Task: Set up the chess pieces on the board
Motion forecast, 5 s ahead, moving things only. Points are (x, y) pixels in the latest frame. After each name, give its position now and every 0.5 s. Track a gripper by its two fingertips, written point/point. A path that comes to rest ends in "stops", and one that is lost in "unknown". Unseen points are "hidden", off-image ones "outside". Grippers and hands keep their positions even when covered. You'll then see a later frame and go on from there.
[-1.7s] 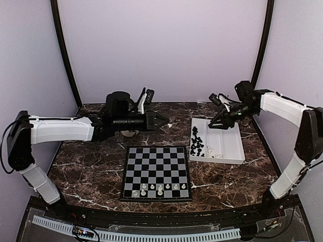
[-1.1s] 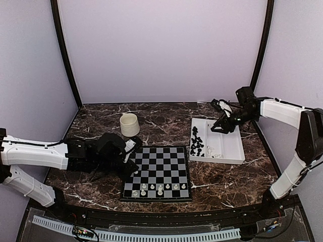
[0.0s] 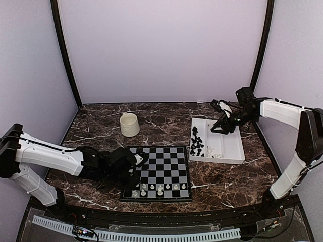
robot's left gripper: (138, 180)/(139, 181) (138, 181)/(140, 182) (137, 181)/(139, 182) (134, 181)/(138, 185) (135, 170)/(142, 176) (148, 126)/(159, 130) (159, 115)/(169, 118) (157, 115)/(167, 118) stops
robot's right gripper: (212, 130)/(215, 126) (212, 130)/(215, 126) (212, 131)/(215, 126) (212, 131)/(215, 126) (211, 129)/(214, 125) (211, 131)/(214, 128) (215, 147)/(216, 144) (213, 153)/(212, 148) (212, 154)/(210, 149) (213, 157)/(210, 151) (214, 154)/(212, 151)

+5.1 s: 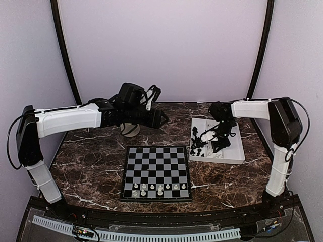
tall white chess piece: (211, 152) (214, 139) (205, 115) (203, 115) hidden (200, 115) (199, 115) (198, 114) hidden hidden hidden
robot's left gripper: (158, 117)/(168, 120) (163, 120)/(172, 122) (186, 112)/(193, 116) (199, 113)/(205, 117) (201, 115)/(205, 117) (195, 107)/(202, 110) (197, 111)/(202, 113) (197, 113)/(202, 115) (198, 114)/(200, 115) (189, 121)/(191, 122) (168, 159)/(170, 162)
robot's right gripper: (215, 152)/(214, 149) (218, 139)/(218, 137) (208, 118)/(208, 117) (204, 118)/(204, 118) (203, 119)/(202, 119) (202, 119)/(202, 119) (202, 119)/(202, 119) (201, 119)/(201, 119) (201, 118)/(201, 118) (205, 123)/(205, 121) (214, 132)/(216, 129)

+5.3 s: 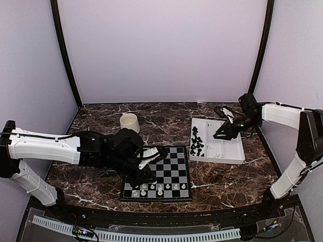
robot's left gripper: (154, 178)/(156, 180) (152, 187)/(154, 189) (152, 189)/(153, 192) stops

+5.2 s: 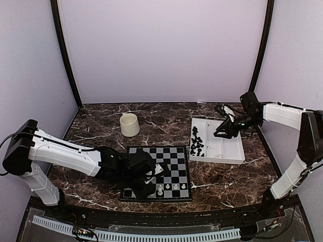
robot's left gripper: (151, 190)/(153, 192) (148, 191)/(151, 195) (148, 190)/(151, 194) (142, 180)/(147, 186) (137, 189)/(142, 194) (139, 191)/(143, 195) (140, 191)/(143, 194) (142, 190)/(145, 195) (137, 189)/(142, 195) (134, 188)/(139, 194) (131, 188)/(137, 194)

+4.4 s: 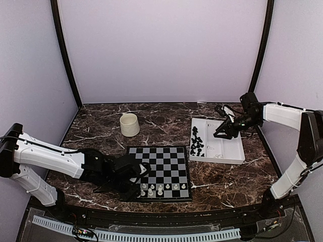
white bishop: (210, 148) (210, 148) (210, 148) (210, 148) (210, 148) (210, 148) (209, 145) (209, 141) (203, 109) (193, 100) (190, 99)
robot's left gripper: (134, 189)/(139, 194) (131, 188)/(137, 194) (134, 173)/(142, 182) (154, 119)/(168, 126) (166, 119)/(177, 125) (166, 117)/(177, 123) (166, 119)/(177, 125) (171, 116)/(181, 121) (179, 100)/(191, 106) (184, 100)/(195, 106) (184, 97)/(192, 102)
robot's right gripper: (215, 135)/(217, 131) (215, 135)/(217, 131) (216, 122)/(219, 117) (217, 107)/(223, 102) (215, 142)/(216, 137) (209, 148)/(210, 142) (207, 148)/(208, 145) (208, 141)/(209, 140) (203, 105)/(203, 107) (193, 95)/(192, 97) (189, 95)/(189, 98)

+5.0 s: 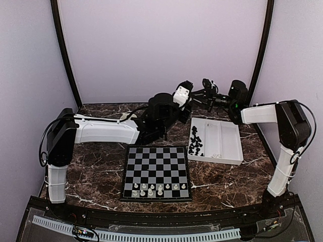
white bishop: (190, 99) hidden hidden (178, 138) (168, 175) (167, 179) (167, 182) (167, 185) (166, 189) (166, 192) (166, 194)
robot's left gripper: (184, 97)/(192, 102) (187, 99)/(188, 100) (186, 100)/(188, 101) (172, 143)/(173, 144) (166, 177)/(167, 179) (164, 188)/(165, 190) (165, 189)/(165, 191) (166, 190)/(166, 192) (166, 191)/(166, 195) (167, 185)/(168, 194) (175, 130)/(183, 146)
robot's right gripper: (190, 95)/(189, 98) (189, 96)/(188, 98) (208, 92)/(210, 97) (215, 105)/(226, 105) (216, 106)/(226, 105) (217, 104)/(228, 102) (217, 103)/(228, 101) (217, 103)/(228, 101) (217, 103)/(228, 101) (219, 100)/(230, 97) (226, 95)/(234, 91)

